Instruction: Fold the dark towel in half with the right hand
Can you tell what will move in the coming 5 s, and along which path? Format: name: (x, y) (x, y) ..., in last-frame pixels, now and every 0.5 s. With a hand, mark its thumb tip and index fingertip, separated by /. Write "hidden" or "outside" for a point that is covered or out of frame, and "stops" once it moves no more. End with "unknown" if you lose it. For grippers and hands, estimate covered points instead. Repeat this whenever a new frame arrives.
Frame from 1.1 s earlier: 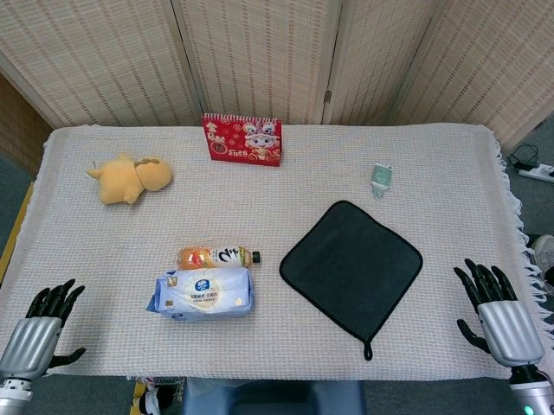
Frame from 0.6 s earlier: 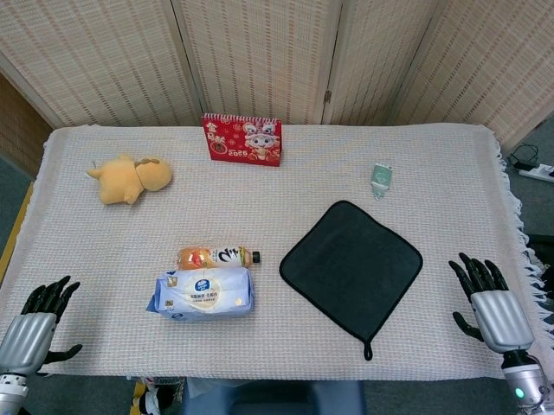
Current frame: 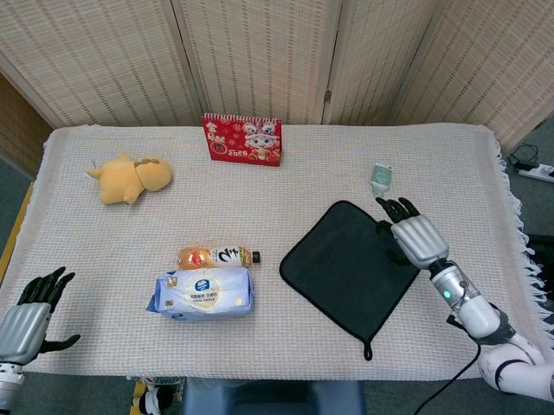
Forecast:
dark towel with yellow underside: (351, 271) (351, 271) (351, 271) (351, 271) (351, 271) (353, 272) (359, 276) (370, 284) stops
left hand: (80, 335)/(75, 273) (75, 331)/(68, 270) (73, 330)/(65, 269) (72, 331)/(64, 269) (71, 332)/(63, 269) (74, 334)/(68, 272) (76, 336)/(71, 274) (78, 338)/(74, 276) (78, 338)/(74, 276) (77, 337)/(73, 276) (82, 342)/(80, 279)
right hand: (377, 231)/(377, 199) (338, 216)/(332, 188) (313, 224)/(307, 196) (307, 225)/(301, 197) (309, 227)/(303, 198) (322, 233)/(313, 201) (345, 246)/(331, 212) (385, 282)/(368, 245) (398, 292)/(380, 255) (407, 299)/(383, 264) (459, 303)/(450, 258)

